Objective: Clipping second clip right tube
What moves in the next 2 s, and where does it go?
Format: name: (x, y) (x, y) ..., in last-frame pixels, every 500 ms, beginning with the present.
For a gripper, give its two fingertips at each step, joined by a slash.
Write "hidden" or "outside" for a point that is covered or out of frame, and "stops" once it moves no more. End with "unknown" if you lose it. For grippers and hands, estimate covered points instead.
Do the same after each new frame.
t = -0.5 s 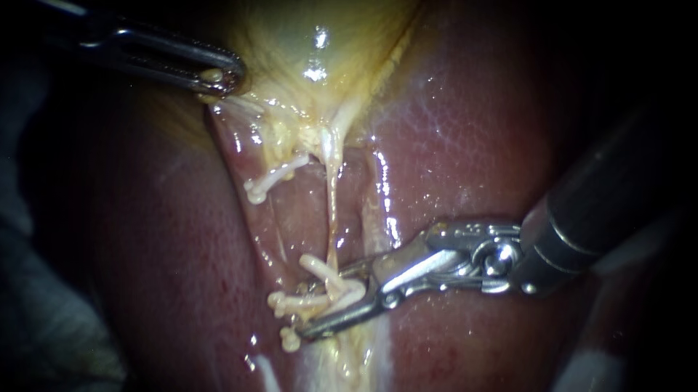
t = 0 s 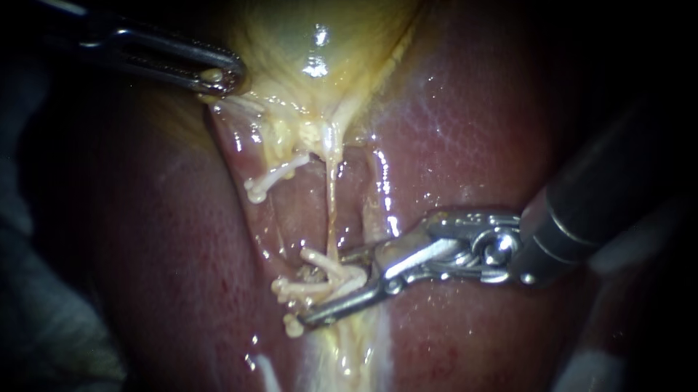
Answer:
white surgical clip: (328, 287) (332, 255) (332, 256) (335, 271) (337, 271)
right gripper: (301, 322)/(304, 272) (304, 281)/(309, 235) (304, 279)/(304, 236) (310, 297)/(301, 260) (312, 296)/(298, 270)

